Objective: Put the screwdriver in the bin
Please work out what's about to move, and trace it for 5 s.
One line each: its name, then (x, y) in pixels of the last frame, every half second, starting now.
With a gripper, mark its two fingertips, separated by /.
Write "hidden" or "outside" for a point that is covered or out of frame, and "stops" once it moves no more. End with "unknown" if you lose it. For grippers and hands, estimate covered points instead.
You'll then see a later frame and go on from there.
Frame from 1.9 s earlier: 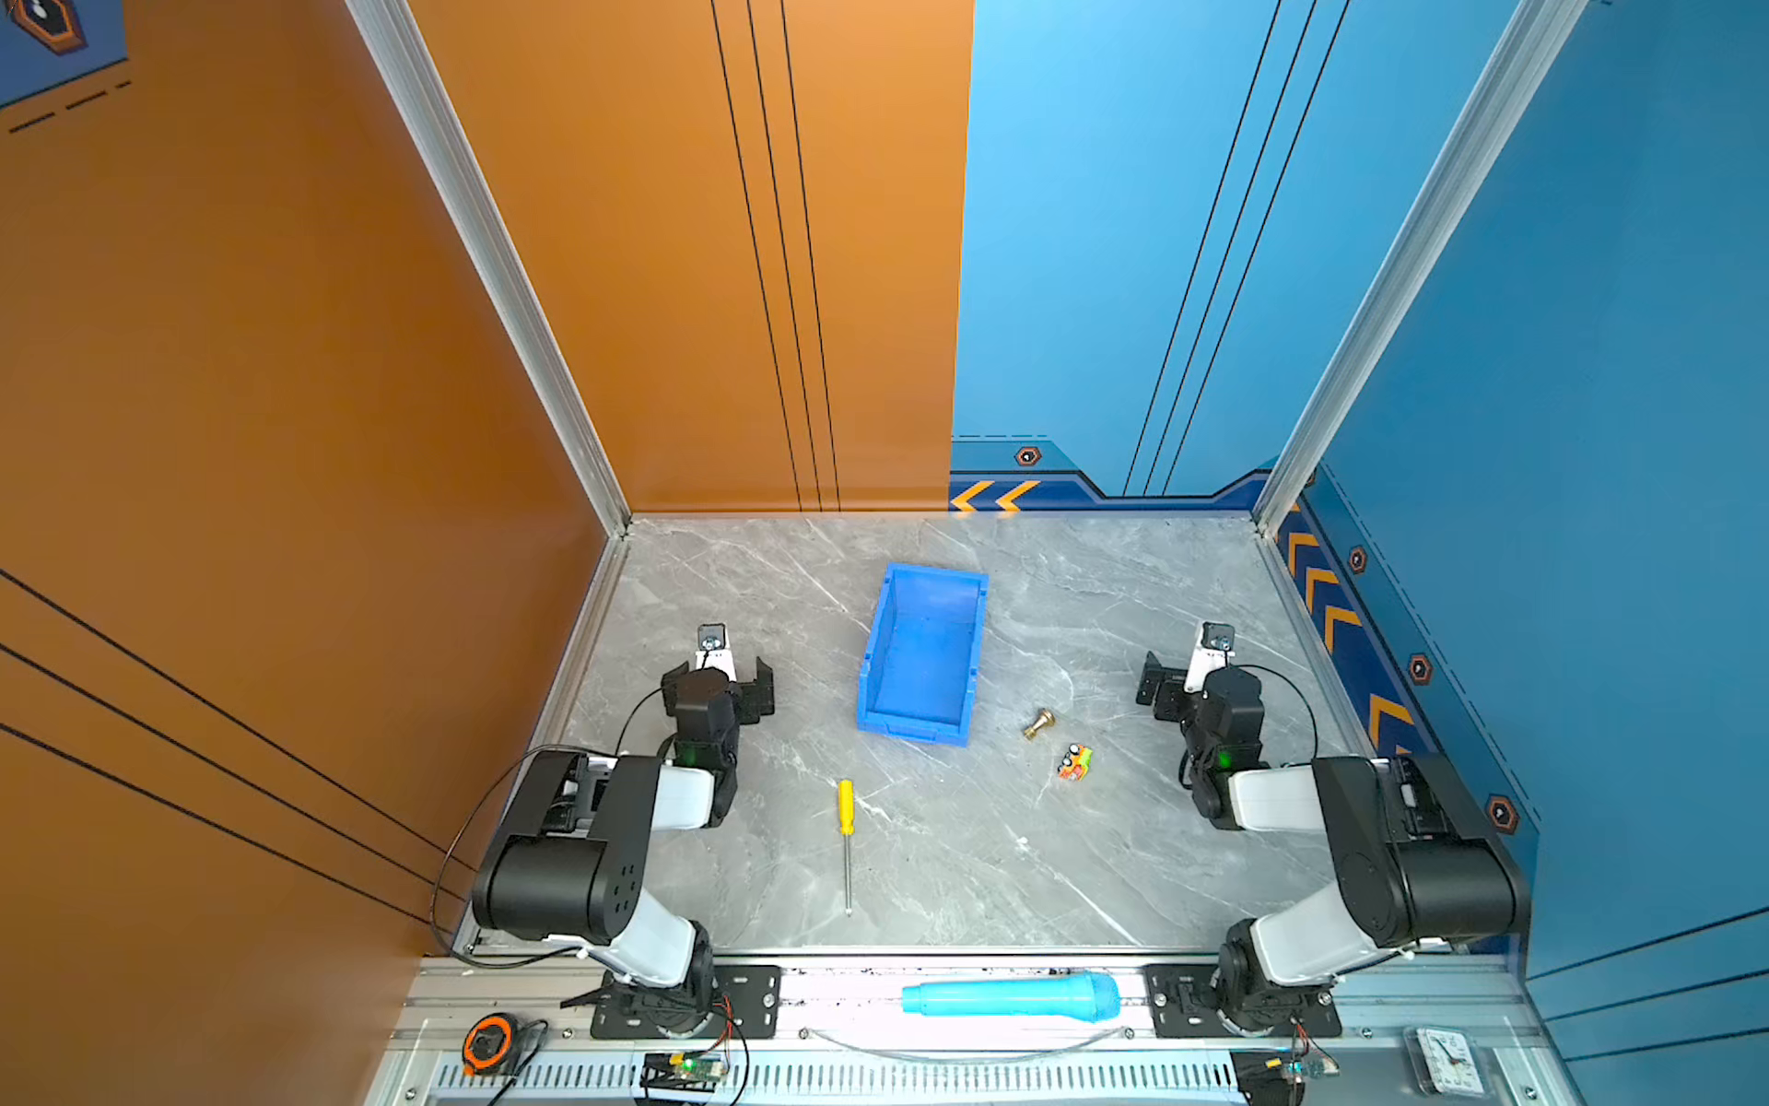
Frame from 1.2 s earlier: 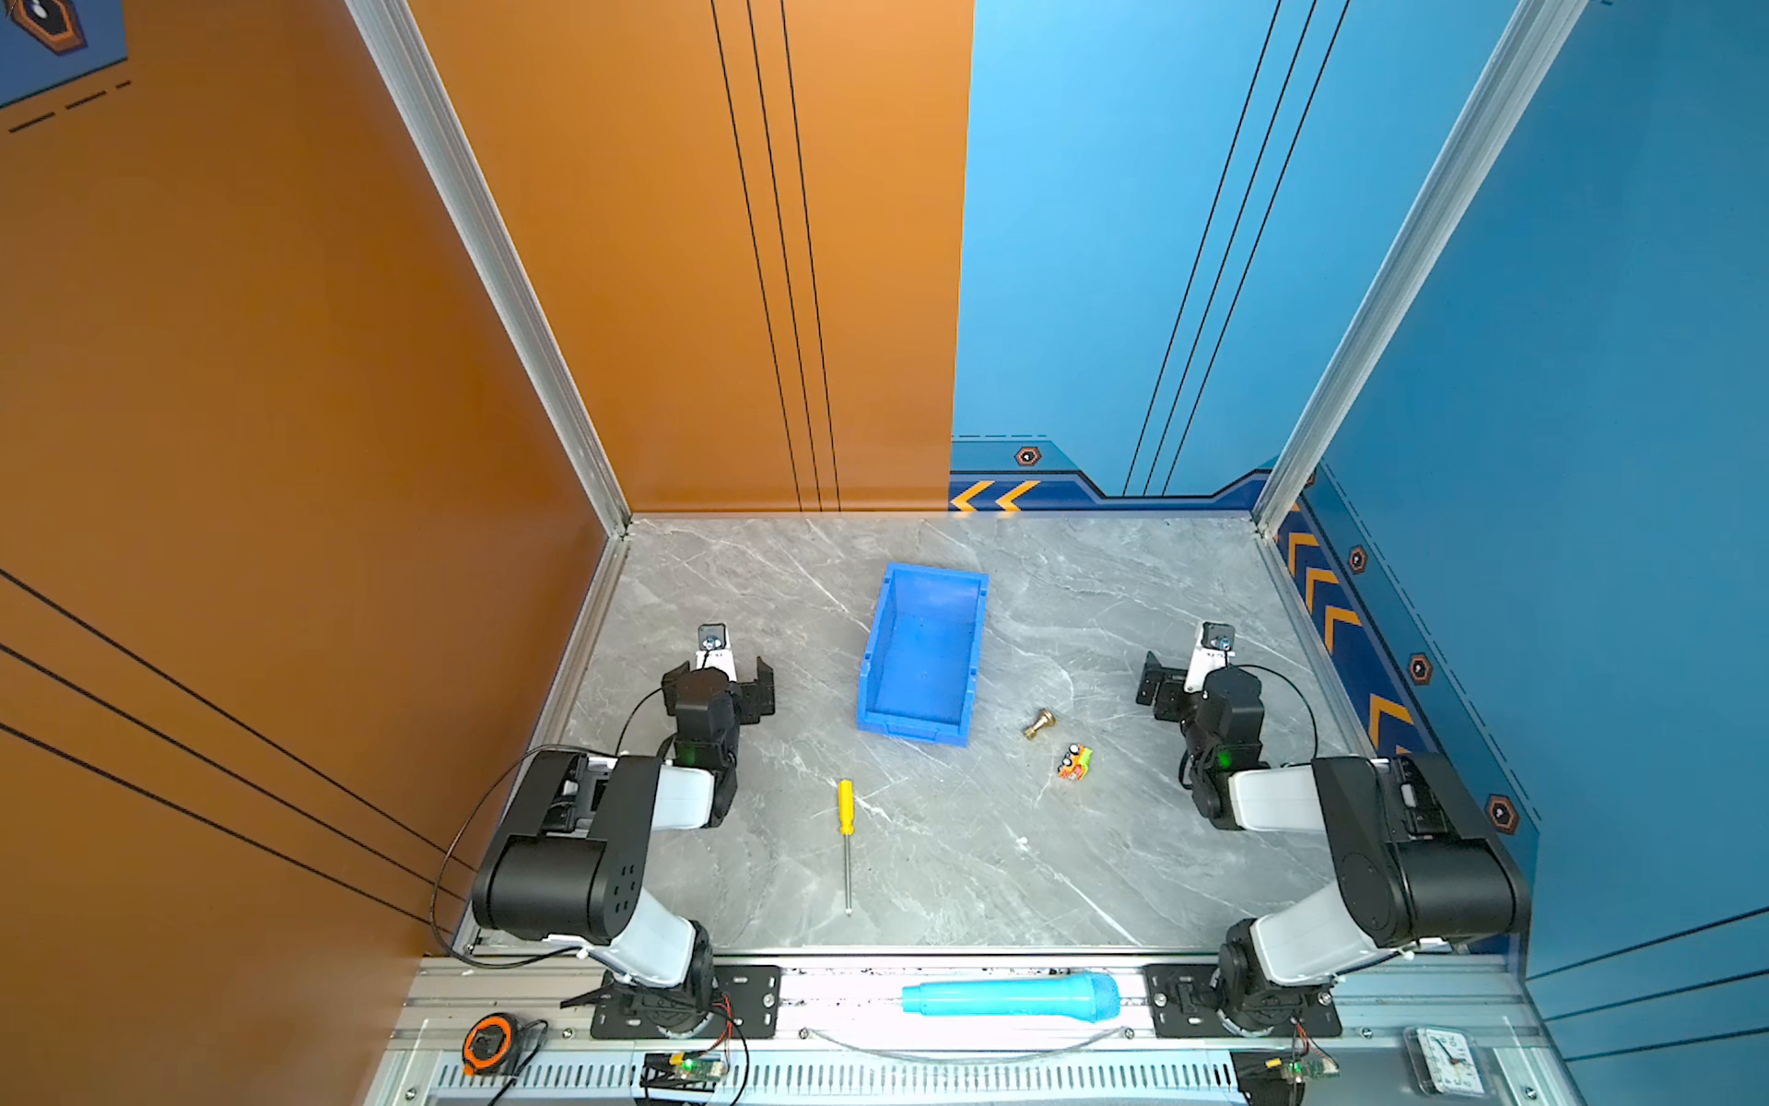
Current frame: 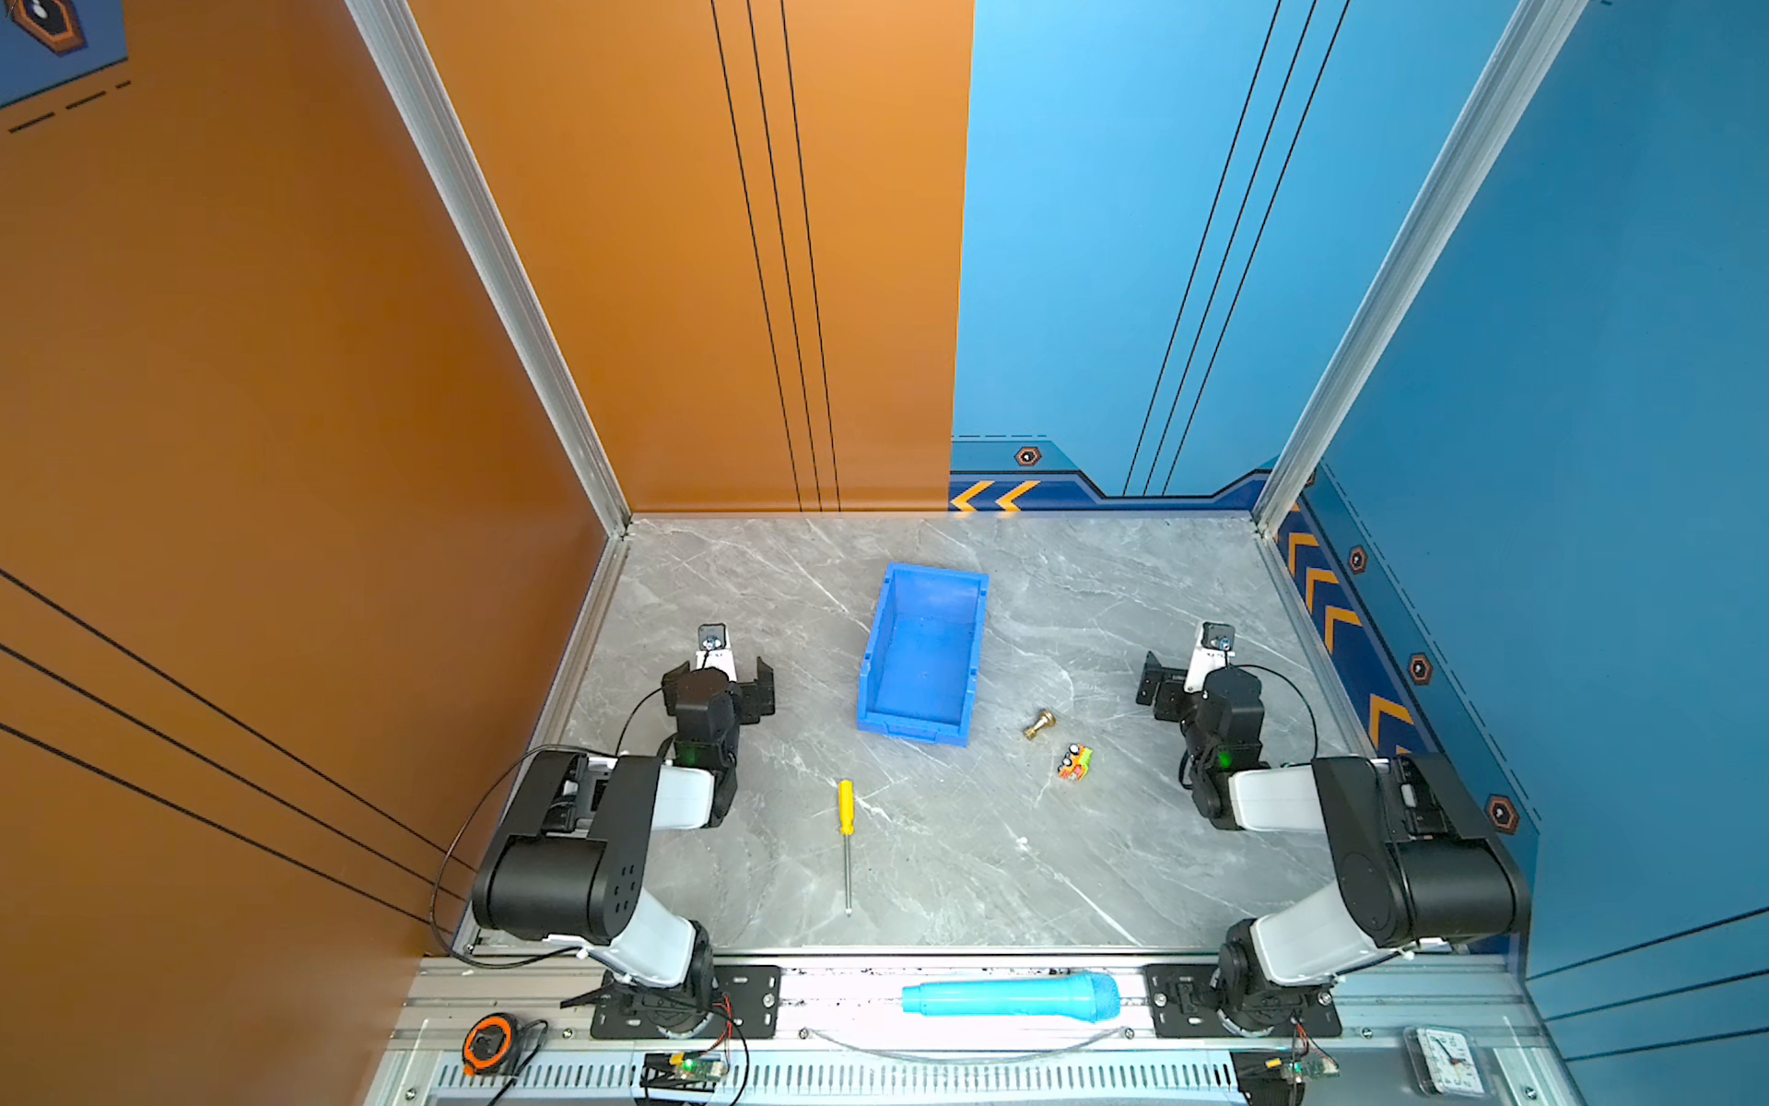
yellow-handled screwdriver: (846, 835) (846, 835) (846, 835) (846, 835) (846, 835) (846, 835) (846, 835) (846, 835) (853, 835) (859, 835) (894, 746)
robot's left gripper: (691, 666)/(758, 662) (691, 666)/(758, 662) (683, 656)/(752, 650) (678, 659)/(750, 650) (708, 668)/(780, 651) (780, 724)/(850, 710) (819, 782)/(882, 778) (831, 804)/(874, 802) (853, 802)/(869, 801) (850, 803)/(863, 803) (890, 700)/(903, 699)
robot's right gripper: (1151, 656)/(1220, 664) (1152, 656)/(1221, 664) (1158, 648)/(1231, 658) (1138, 650)/(1215, 656) (1147, 664)/(1226, 680) (1078, 714)/(1153, 710) (1034, 743)/(1105, 722) (1026, 747)/(1096, 721) (1027, 747)/(1096, 719) (1026, 737)/(1095, 709) (1028, 709)/(1099, 682)

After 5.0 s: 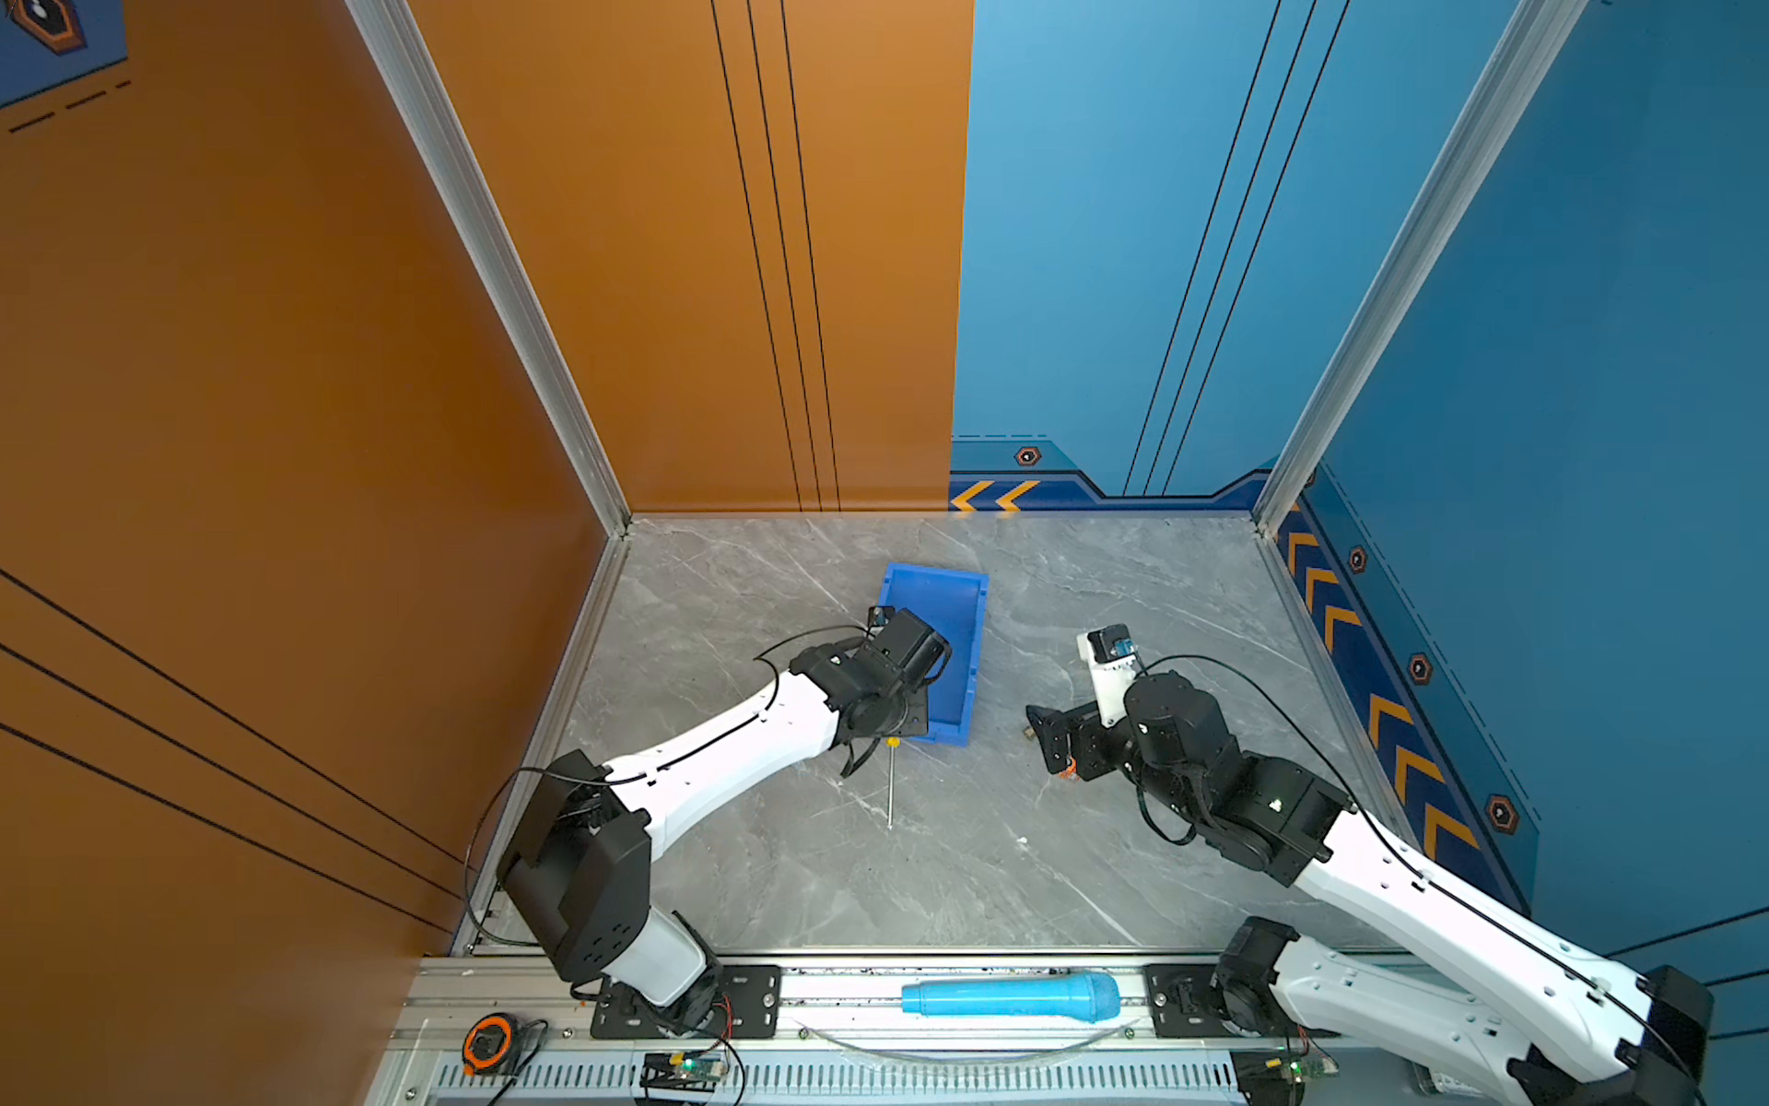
yellow-handled screwdriver: (893, 752) (914, 669) (923, 658) (925, 662) (926, 664) (928, 664) stops
robot's left gripper: (888, 709)/(901, 709) (908, 629)/(920, 629) (923, 624)/(934, 624) (923, 632)/(934, 632) (926, 636)/(936, 636) (929, 636)/(939, 636) (923, 635)/(943, 636) (917, 613)/(942, 614) (887, 640)/(933, 643) (800, 695)/(873, 700) (695, 725)/(774, 720)
robot's right gripper: (1029, 711)/(1099, 685) (998, 695)/(1062, 659) (963, 706)/(1016, 660) (961, 701)/(1016, 659) (965, 695)/(1022, 655) (973, 691)/(1032, 651) (980, 689)/(1039, 649) (1000, 695)/(1062, 657) (1056, 696)/(1126, 671) (1109, 705)/(1185, 692) (1169, 725)/(1253, 731)

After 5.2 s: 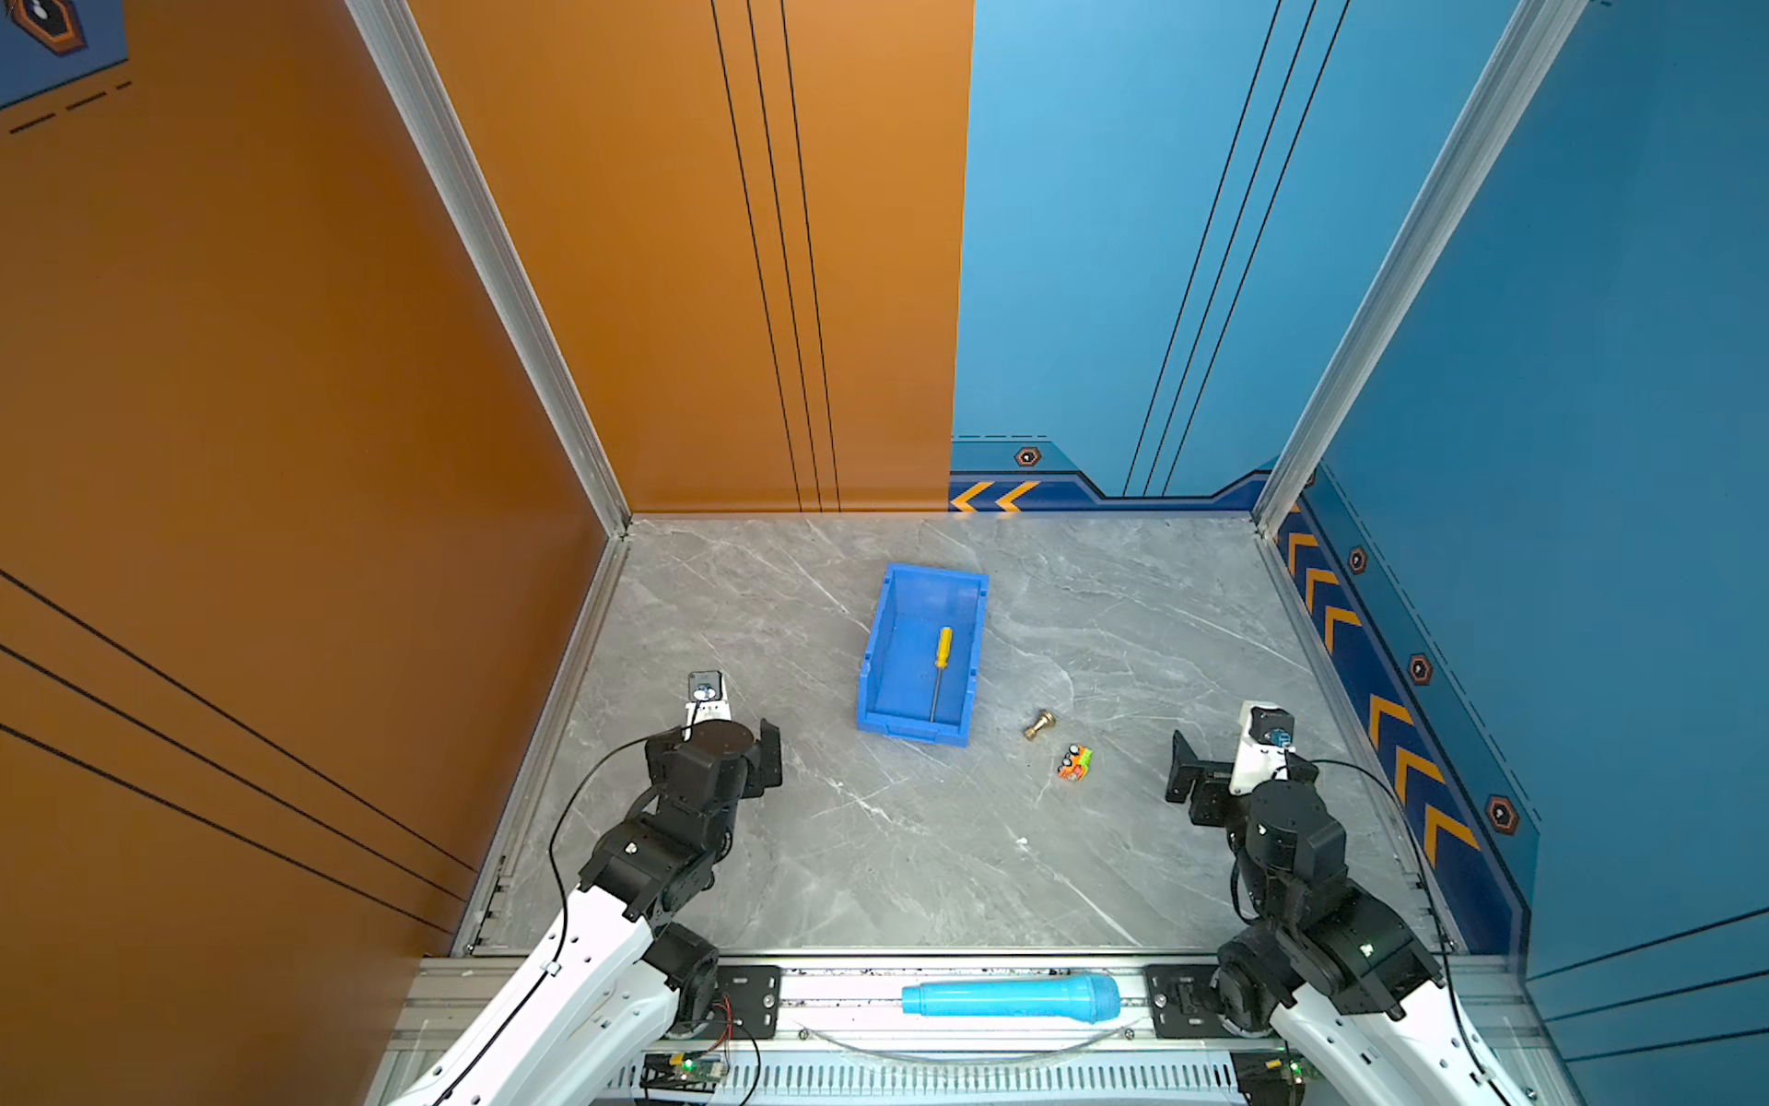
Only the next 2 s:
robot's left gripper: (683, 731)/(762, 724) (679, 727)/(756, 728) (683, 726)/(755, 725) (687, 691)/(758, 687) (690, 670)/(758, 667)
robot's right gripper: (1176, 735)/(1260, 741) (1185, 739)/(1266, 753) (1181, 712)/(1258, 725) (1175, 697)/(1251, 709) (1163, 669)/(1234, 681)

